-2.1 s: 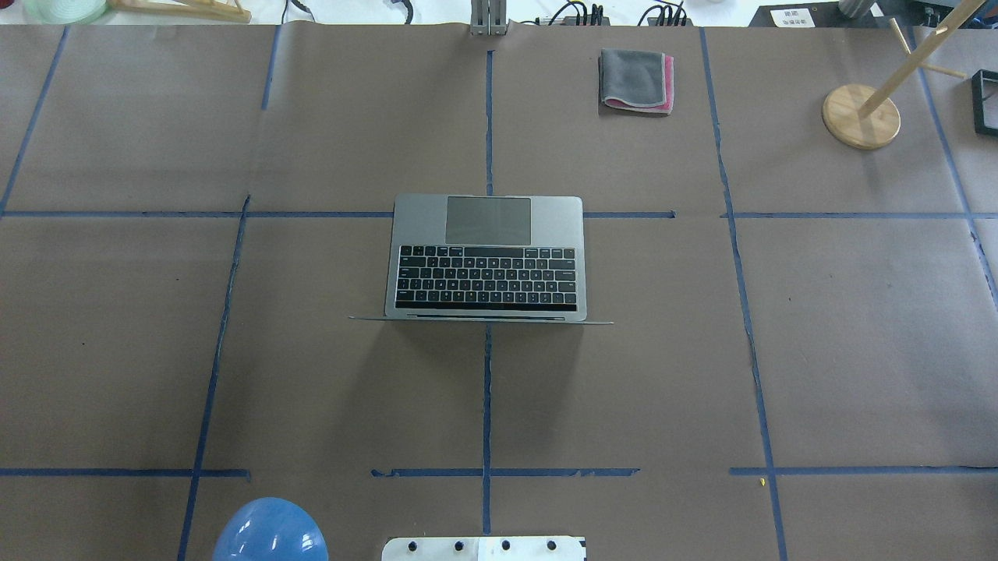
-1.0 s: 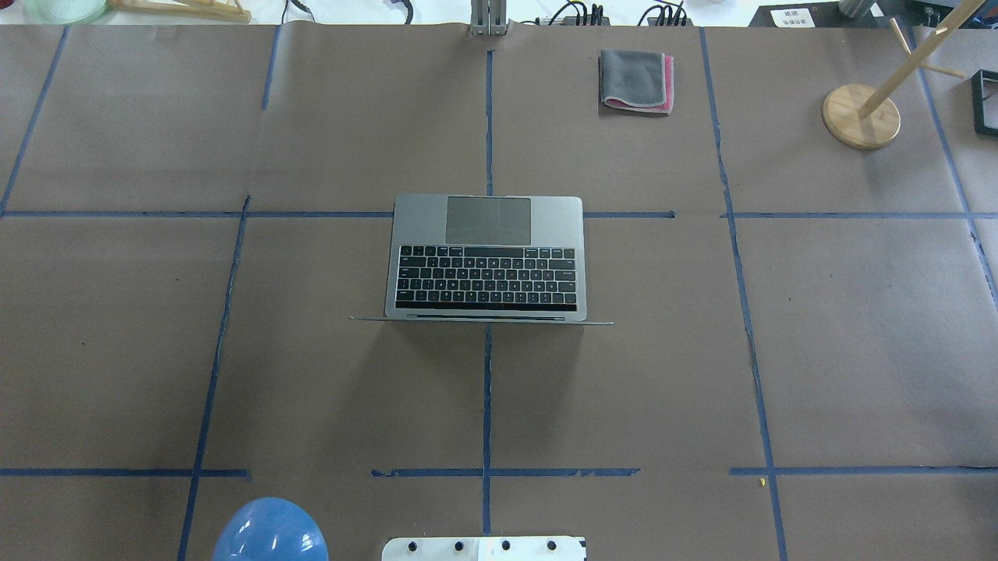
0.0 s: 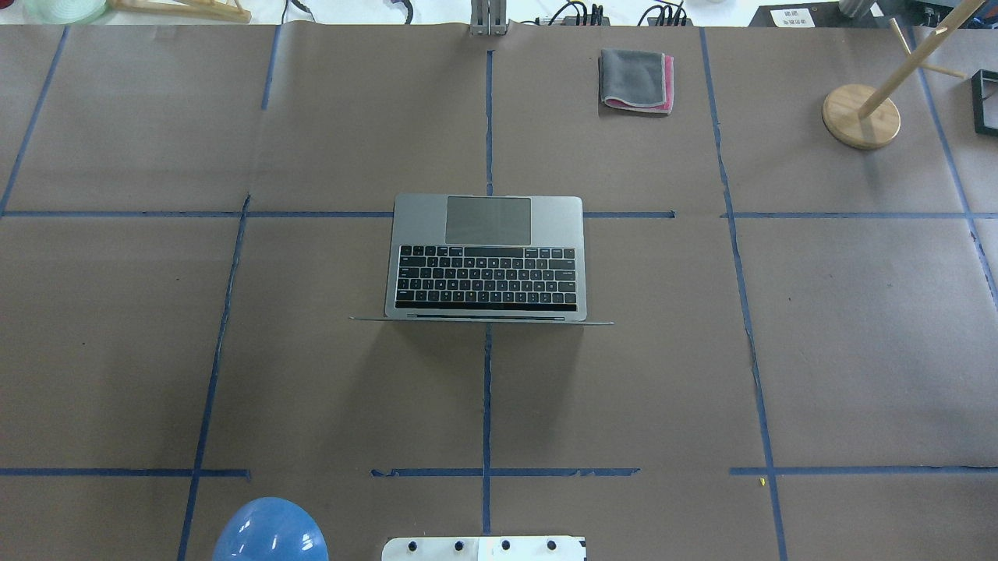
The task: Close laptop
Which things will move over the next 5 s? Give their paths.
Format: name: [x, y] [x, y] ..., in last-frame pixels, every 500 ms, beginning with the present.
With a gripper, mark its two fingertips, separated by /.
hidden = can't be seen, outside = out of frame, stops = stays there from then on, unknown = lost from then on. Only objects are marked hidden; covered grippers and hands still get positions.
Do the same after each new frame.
robot's left gripper: outside outside [3, 257]/[46, 268] [74, 293]/[116, 298] [167, 344]/[212, 347] [236, 371]/[281, 374] [311, 369]/[331, 369] [364, 373]/[364, 373] [382, 357]/[382, 357] stops
robot's right gripper: outside [982, 286]/outside [848, 313]/[898, 295] [739, 367]/[788, 358] [675, 398]/[724, 393] [617, 407]/[656, 405] [583, 403]/[602, 403] [579, 401]/[579, 401] [580, 389]/[580, 389] [586, 351]/[586, 351] [586, 338]/[586, 338]

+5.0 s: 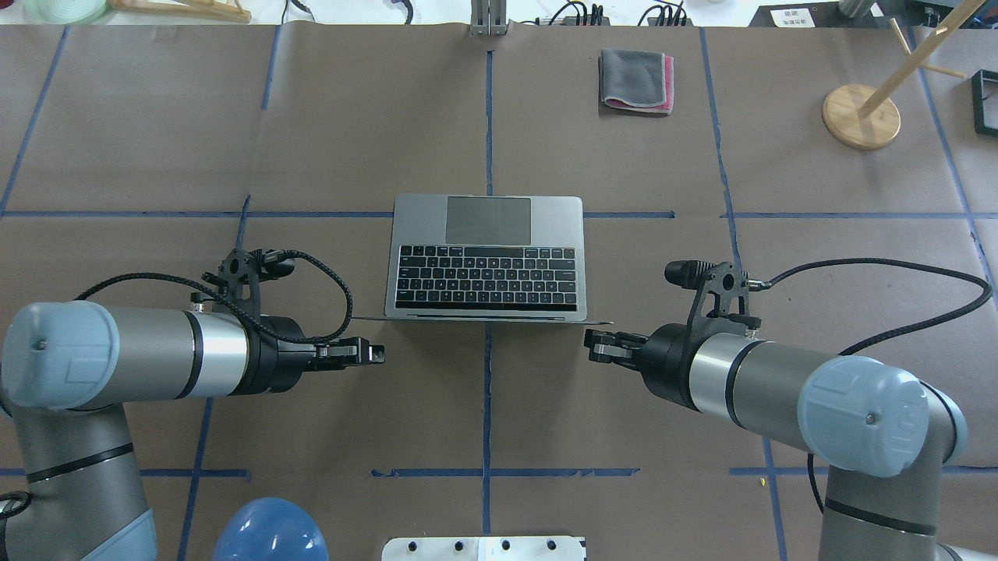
robot's left gripper: [382, 353]/[382, 353] [378, 335]/[378, 335] [372, 305]/[372, 305] [375, 283]/[375, 283] [375, 266]/[375, 266] [381, 252]/[382, 252] [388, 244]/[388, 244] [395, 239]/[395, 239] [401, 231]/[401, 231] [399, 235]/[405, 234] [371, 241]/[405, 235]
robot's right gripper: [586, 338]/[586, 338] [590, 328]/[590, 328] [595, 318]/[595, 318] [606, 303]/[606, 303] [601, 285]/[601, 285] [591, 263]/[591, 263] [579, 228]/[579, 228] [568, 210]/[568, 210] [561, 212]/[561, 212] [556, 219]/[565, 221] [546, 229]/[600, 239]

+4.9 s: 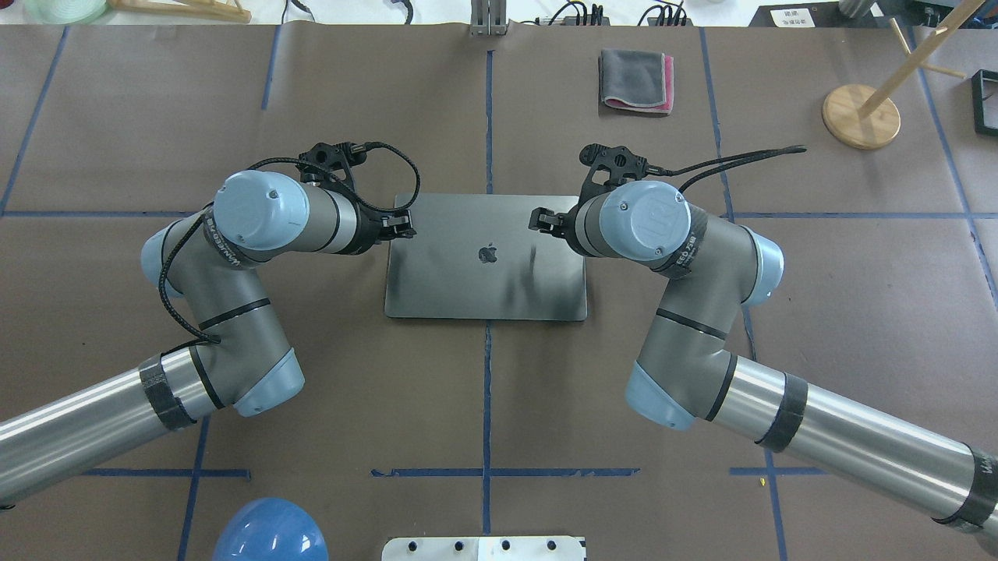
robot's left gripper: [382, 239]/[407, 233] [317, 244]/[373, 241] [167, 217]/[231, 233] outside outside outside outside outside outside outside outside
robot's right gripper: [544, 228]/[588, 238] [588, 230]/[647, 230] [725, 219]/[783, 207] [925, 223]/[978, 200] outside outside outside outside outside outside outside

